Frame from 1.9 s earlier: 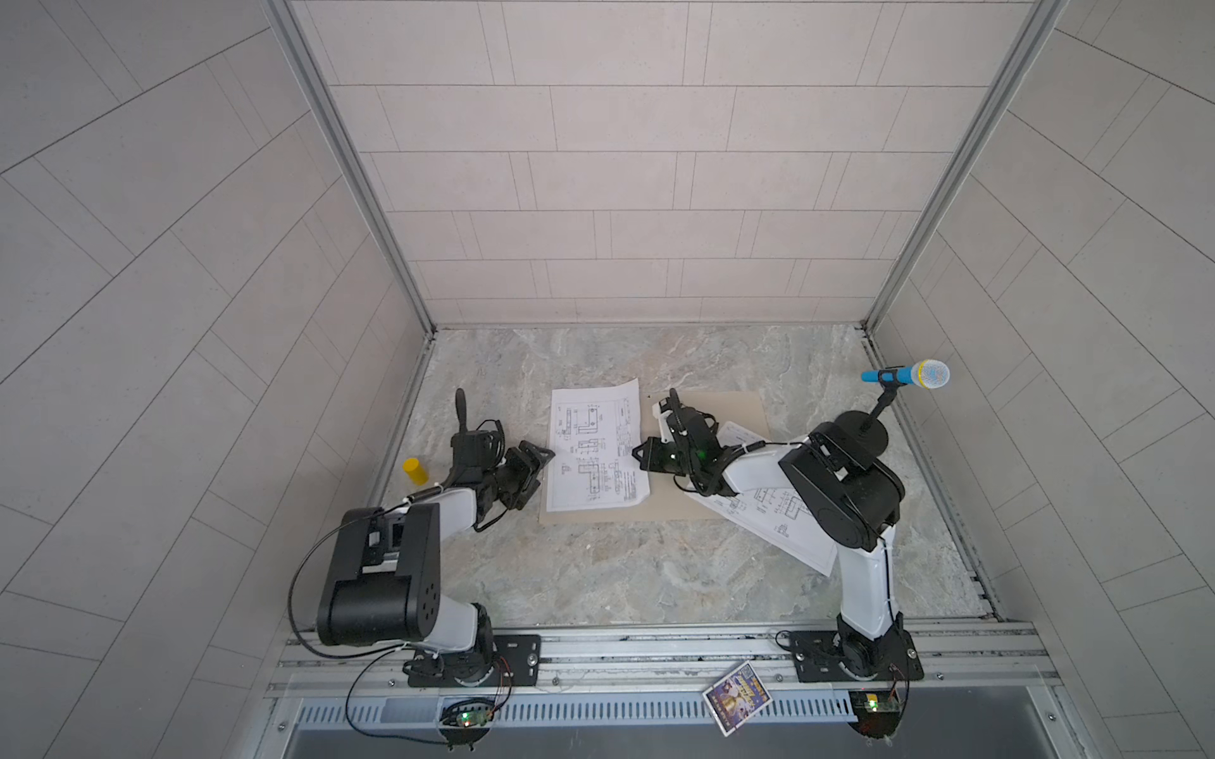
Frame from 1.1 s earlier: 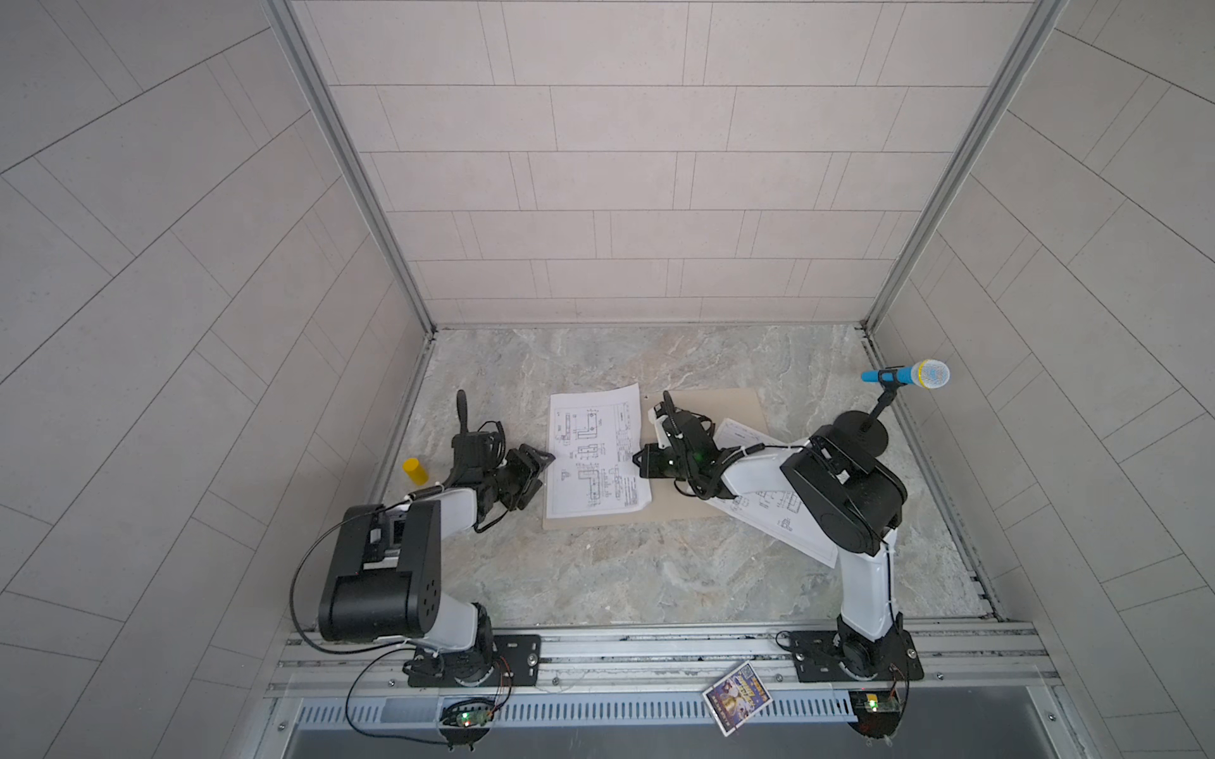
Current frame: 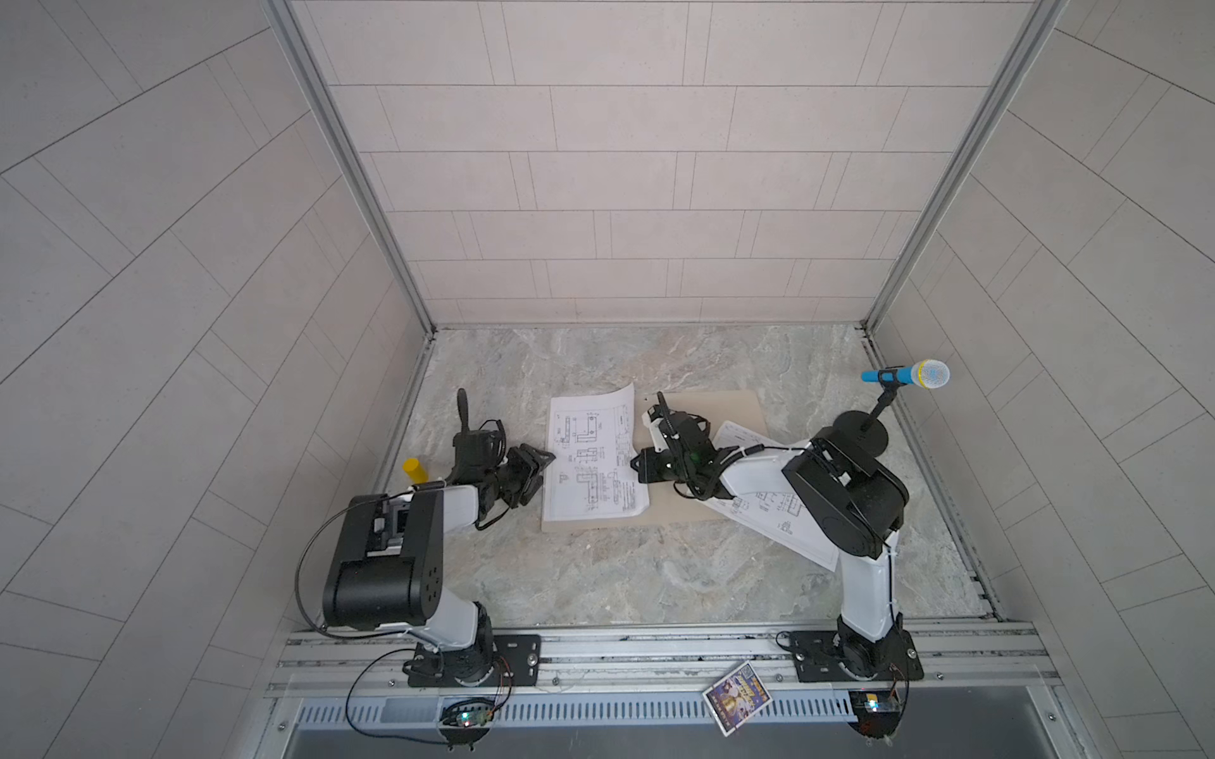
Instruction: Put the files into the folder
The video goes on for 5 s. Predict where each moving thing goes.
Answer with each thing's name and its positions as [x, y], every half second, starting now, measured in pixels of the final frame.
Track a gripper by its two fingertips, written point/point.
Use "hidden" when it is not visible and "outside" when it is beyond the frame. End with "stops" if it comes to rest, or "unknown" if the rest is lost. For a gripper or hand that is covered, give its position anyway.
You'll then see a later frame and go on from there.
right gripper: [630, 461]/[634, 467] [632, 461]/[635, 467] [633, 460]/[637, 466] [635, 459]/[639, 465] [637, 459]/[641, 465] [639, 459]/[643, 465] [640, 459]/[644, 465] [640, 460]/[644, 466] [637, 458]/[641, 464] [632, 451]/[636, 456] [633, 433]/[636, 439]

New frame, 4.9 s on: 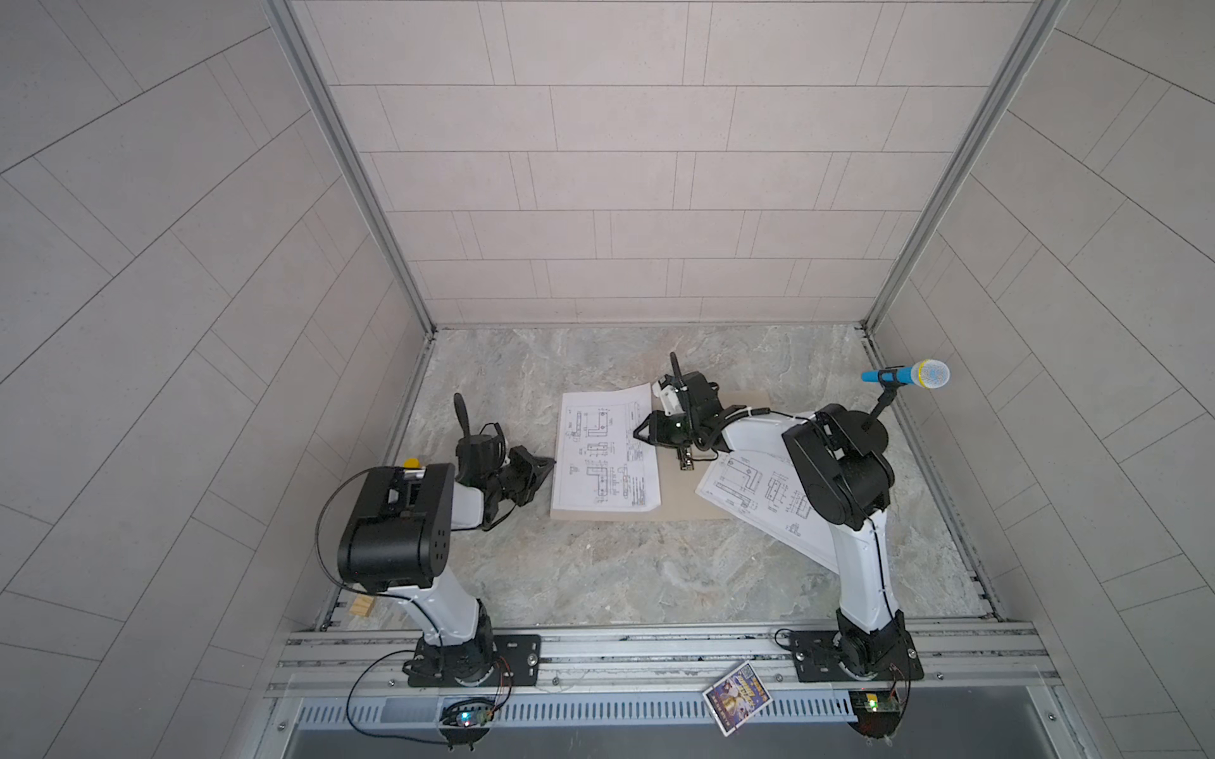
left gripper: [556, 457]/[554, 463] [556, 457]/[554, 463] [556, 457]/[554, 463] [556, 456]/[554, 461] [556, 454]/[554, 460] [557, 454]/[555, 460] [558, 455]/[556, 461] [558, 454]/[556, 460] [558, 452]/[556, 458] [552, 439]/[545, 456] [573, 428]/[564, 447]
right gripper: [632, 433]/[636, 438] [636, 434]/[640, 440] [637, 433]/[641, 439] [635, 431]/[639, 437] [631, 428]/[635, 433] [635, 429]/[638, 435] [640, 433]/[644, 438] [632, 431]/[635, 437] [631, 430]/[634, 434] [648, 419]/[653, 424] [669, 427]/[675, 434]

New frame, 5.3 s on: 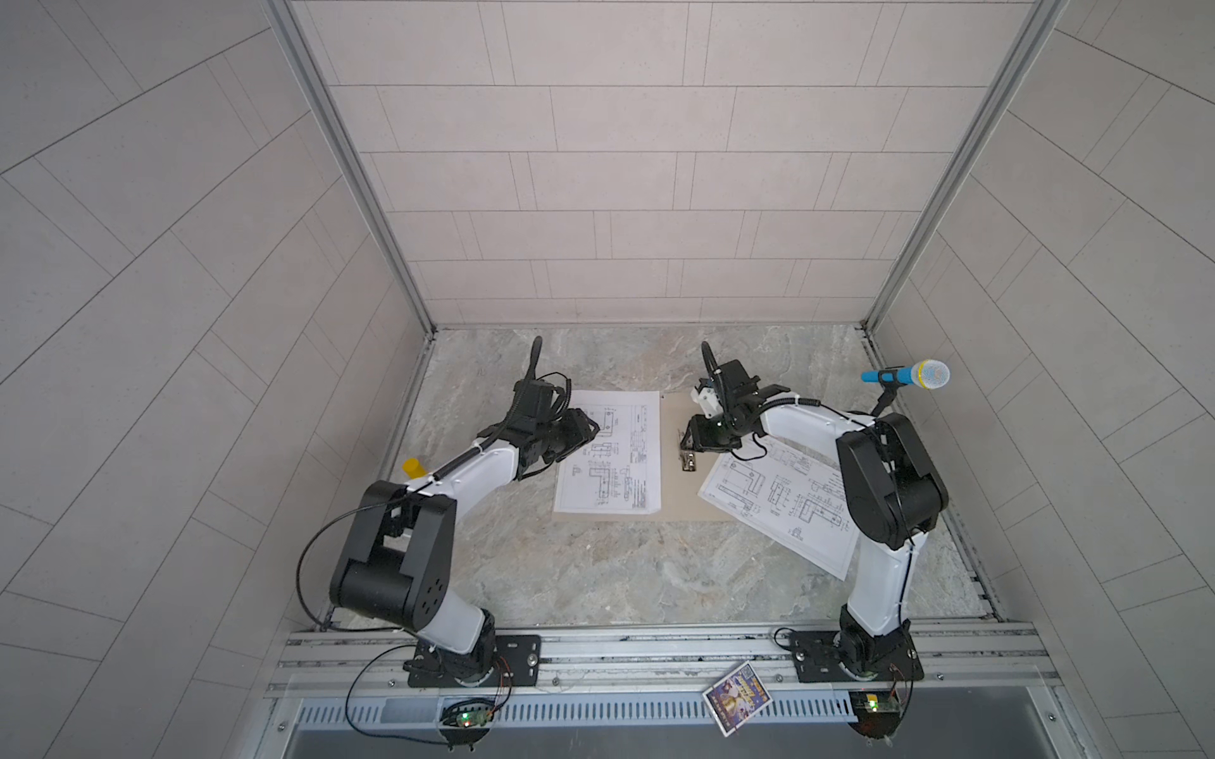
white technical drawing sheet: [609, 450] [598, 450] [587, 452] [587, 452] [587, 452] [587, 452] [587, 452] [587, 452] [580, 455] stops
white technical drawing sheet: [786, 493] [775, 488] [763, 484] stops
tan folder with metal clip: [664, 454] [653, 452] [642, 452] [642, 452] [642, 452] [642, 452] [642, 452] [642, 452] [636, 454] stops
left gripper: [598, 425]/[590, 438] [600, 431]/[592, 444] [598, 433]/[592, 444] [633, 436]/[627, 444] [651, 427]/[645, 433] [652, 428]/[647, 433] [654, 428]/[649, 434] [655, 429]/[651, 435] [649, 432]/[645, 438] stops
right gripper: [680, 442]/[685, 450] [666, 446]/[672, 452] [653, 446]/[659, 454] [661, 454]/[667, 461] [659, 455]/[664, 463] [659, 457]/[664, 464] [659, 459]/[664, 466] [659, 461]/[664, 467] [655, 463]/[661, 468] [647, 466]/[653, 472] [645, 467]/[651, 472]

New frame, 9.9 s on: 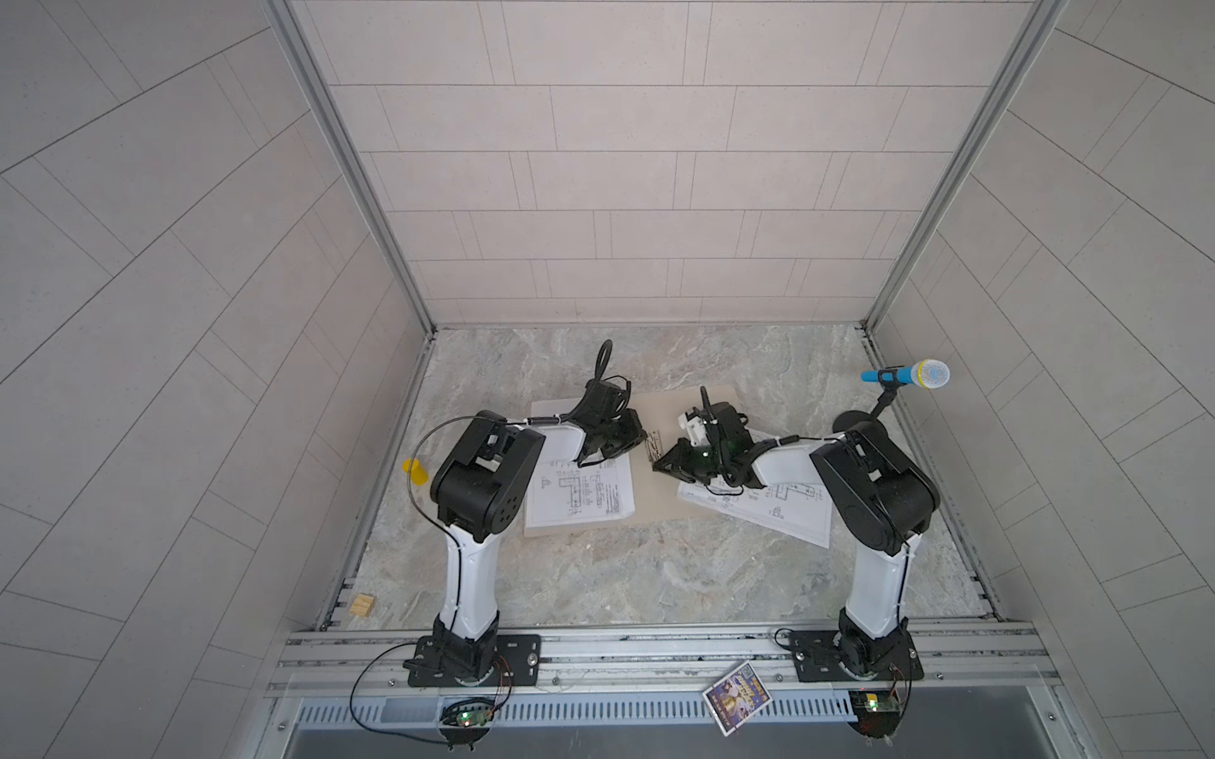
white technical drawing sheet: [577, 457] [577, 455] [577, 454] [580, 458] [584, 461] [590, 470] [589, 448] [587, 440] stops
white technical drawing sheet: [759, 480] [757, 482] [757, 482] [762, 476] [764, 469] [772, 457] [769, 470] [765, 480] stops

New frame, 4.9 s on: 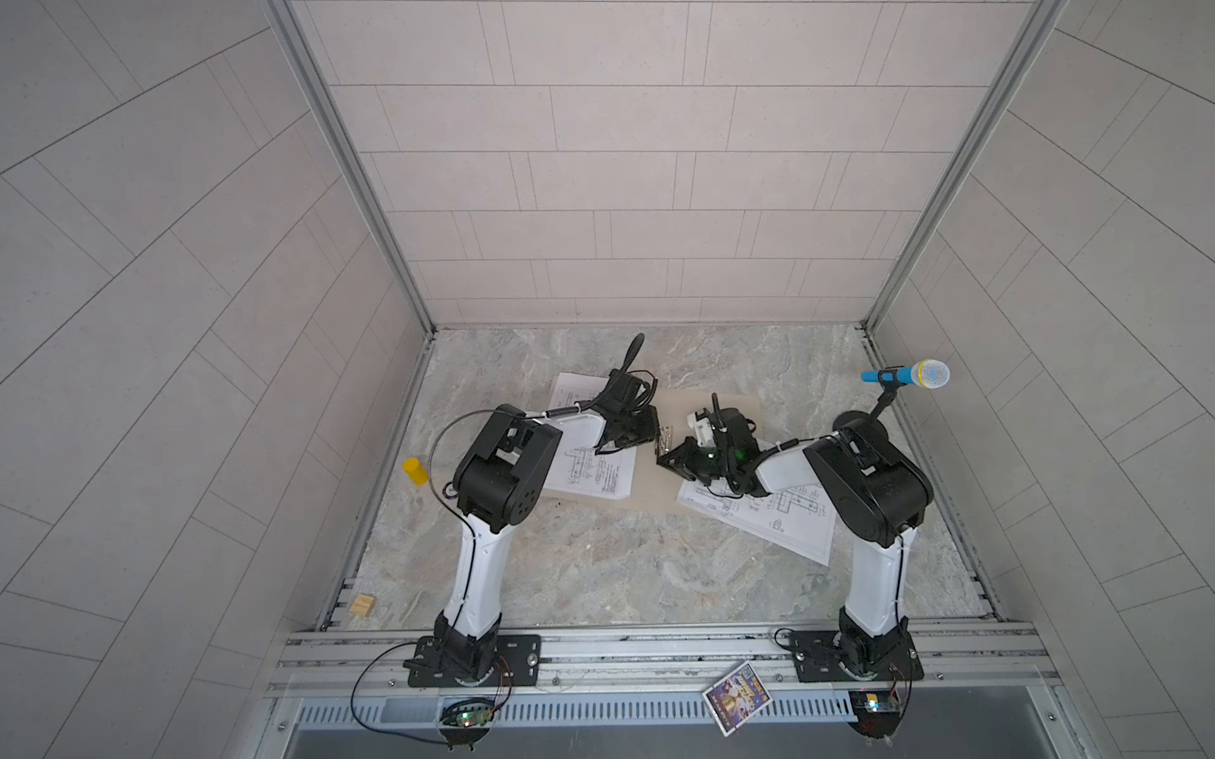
white technical drawing sheet: [590, 436] [598, 435] [601, 437] [604, 440] [604, 442] [604, 464] [604, 472] [604, 472] [604, 472] [602, 471] [594, 465]
white technical drawing sheet: [763, 490] [771, 490] [776, 489] [780, 488] [780, 488] [775, 470] [773, 463] [773, 463] [773, 464] [769, 465] [754, 465]
left gripper: [659, 431]/[655, 438] [666, 431]/[663, 438] [670, 431]/[666, 438] [674, 431]/[670, 438] [674, 431]/[670, 438] [668, 428]/[665, 434] [667, 420]/[661, 428] [675, 424]/[669, 435] [692, 444]/[685, 457] [707, 466]/[697, 478] [702, 472]/[691, 484]
right gripper: [655, 459]/[661, 465] [663, 459]/[668, 465] [668, 460]/[674, 466] [674, 461]/[680, 467] [676, 455]/[681, 463] [673, 446]/[680, 456] [678, 432]/[686, 443] [727, 435]/[740, 451] [755, 458]/[772, 475] [747, 478]/[765, 493] [725, 478]/[744, 493]

